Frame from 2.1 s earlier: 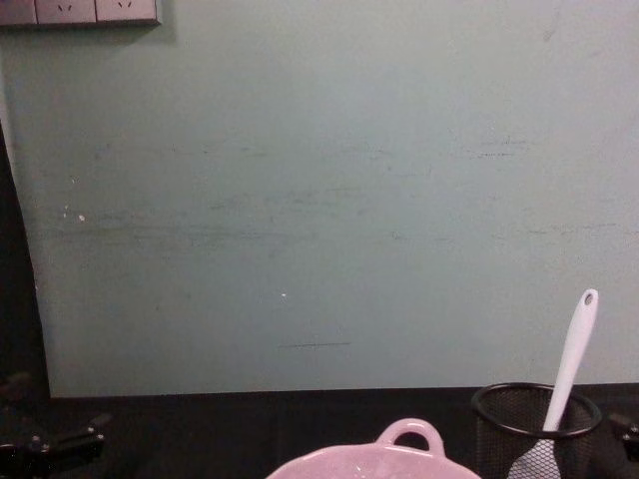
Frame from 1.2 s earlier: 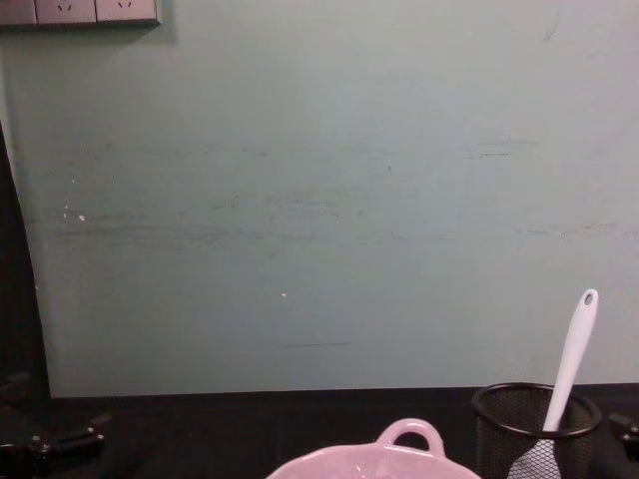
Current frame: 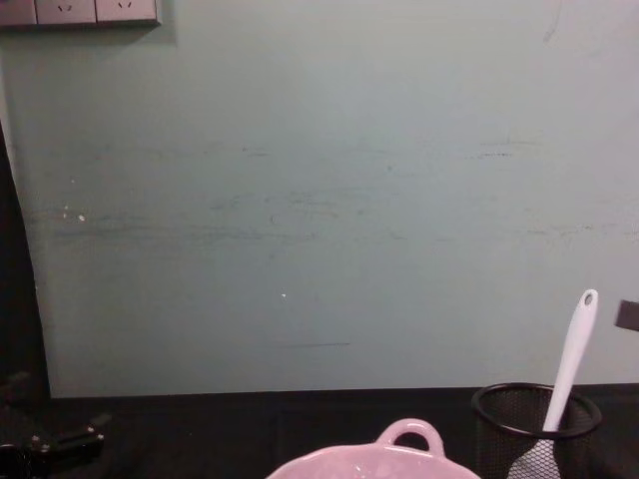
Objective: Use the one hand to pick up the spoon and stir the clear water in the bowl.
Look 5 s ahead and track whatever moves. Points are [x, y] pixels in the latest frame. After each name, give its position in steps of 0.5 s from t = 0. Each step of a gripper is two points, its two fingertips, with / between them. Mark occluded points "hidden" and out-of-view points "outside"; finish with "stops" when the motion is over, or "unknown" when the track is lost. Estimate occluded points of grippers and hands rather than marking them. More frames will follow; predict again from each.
white spatula: [553, 411] [553, 411] [553, 411] [554, 406] [555, 397] [557, 389] [568, 280] [485, 220] [419, 323] [391, 415] [354, 415]
robot's right gripper: [622, 314]/outside [561, 313]/[606, 345] [538, 317]/[583, 347] [542, 319]/[578, 342] [557, 327]/[570, 336] [564, 324]/[570, 327] [574, 192]/[580, 193] [485, 113]/[491, 113] [399, 238]/[405, 235] [388, 334]/[393, 329] [324, 340]/[331, 334]

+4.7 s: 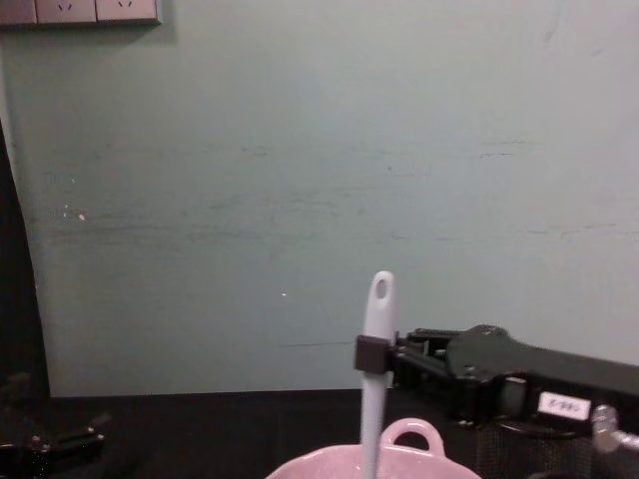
white spatula: [370, 432] [342, 403] [358, 421] [349, 422] [355, 400] [386, 404] [352, 418] [378, 390] [383, 412] [348, 423] [378, 412]
robot's right gripper: [363, 349]/[368, 344] [335, 321]/[342, 315] [391, 319]/[398, 312] [312, 352]/[319, 346] [343, 311]/[350, 306] [402, 319]/[409, 314] [315, 336]/[322, 331] [370, 306]/[378, 300] [397, 338]/[404, 333] [315, 342]/[323, 336] [373, 317]/[381, 312]

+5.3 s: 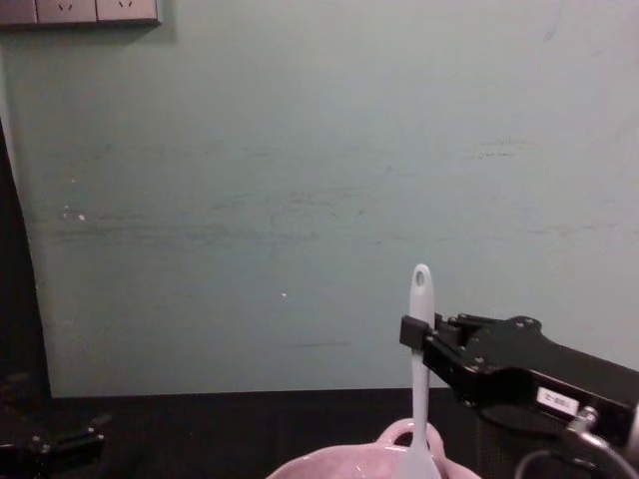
white spatula: [420, 407] [365, 428] [352, 404] [402, 406] [350, 417] [348, 394] [400, 399] [418, 406] [414, 400] [410, 393] [371, 400]
robot's right gripper: [408, 326]/[415, 321] [342, 357]/[349, 352] [328, 324]/[337, 319] [403, 319]/[412, 314] [326, 341]/[334, 336] [321, 311]/[329, 307] [400, 304]/[408, 300] [359, 338]/[367, 334] [334, 318]/[342, 313] [392, 312]/[399, 306] [343, 333]/[350, 328]

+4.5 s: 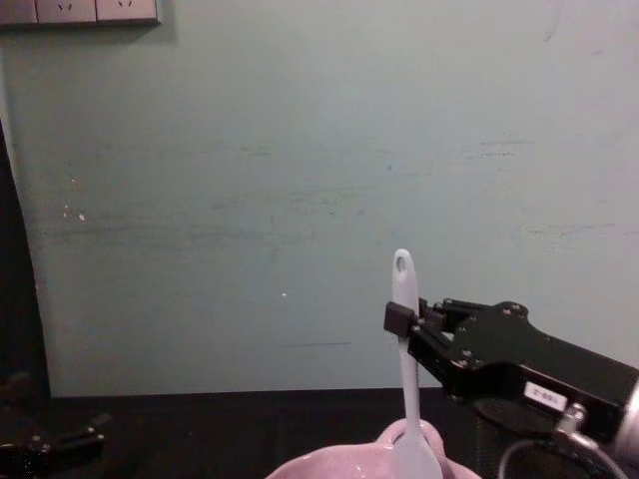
white spatula: [410, 393] [371, 400] [352, 402] [390, 394] [350, 414] [360, 392] [386, 408] [337, 414] [361, 383] [398, 386] [341, 405]
robot's right gripper: [392, 312]/[399, 306] [343, 333]/[350, 328] [340, 316]/[348, 311] [388, 316]/[396, 310] [325, 332]/[334, 328] [346, 303]/[355, 299] [375, 331]/[383, 326] [310, 329]/[319, 324] [343, 300]/[352, 295] [398, 298]/[406, 293] [320, 323]/[329, 318]

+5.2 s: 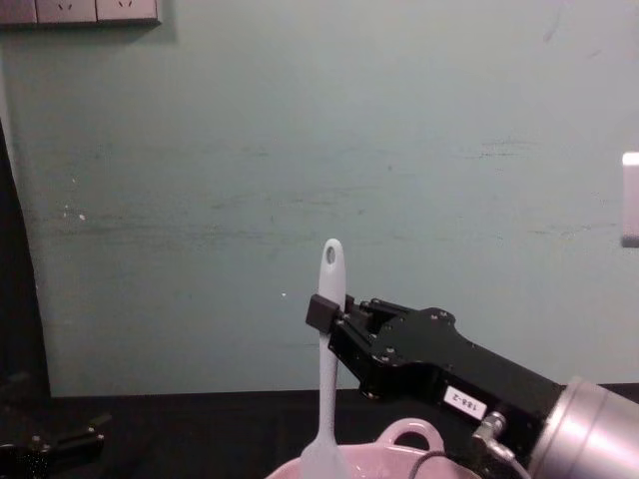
white spatula: [327, 393] [394, 372] [399, 421] [344, 395] [364, 414] [349, 426] [359, 396] [392, 404] [365, 410] [413, 338] [486, 262]
robot's right gripper: [316, 306]/[325, 302] [378, 295]/[387, 289] [383, 331]/[391, 325] [334, 312]/[342, 307] [401, 311]/[409, 306] [327, 342]/[335, 335] [329, 316]/[337, 310] [378, 318]/[386, 312] [338, 330]/[347, 325] [384, 271]/[392, 269] [507, 149]/[512, 152]

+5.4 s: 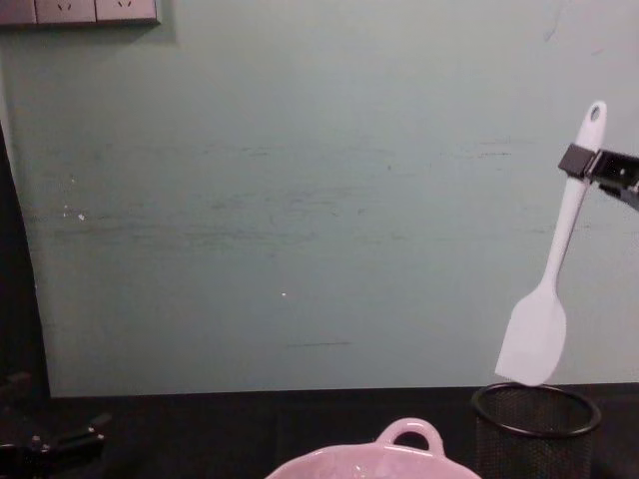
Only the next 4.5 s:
white spatula: [555, 249] [548, 312] [541, 365] [538, 390] [538, 395] stops
robot's right gripper: [570, 161]/[575, 165] [558, 221]/[563, 225] [542, 288]/[547, 292] [538, 310]/[543, 313] [538, 309]/[543, 313] [526, 301]/[548, 317] [520, 296]/[556, 322] [536, 331]/[583, 332] [617, 339]/outside outside

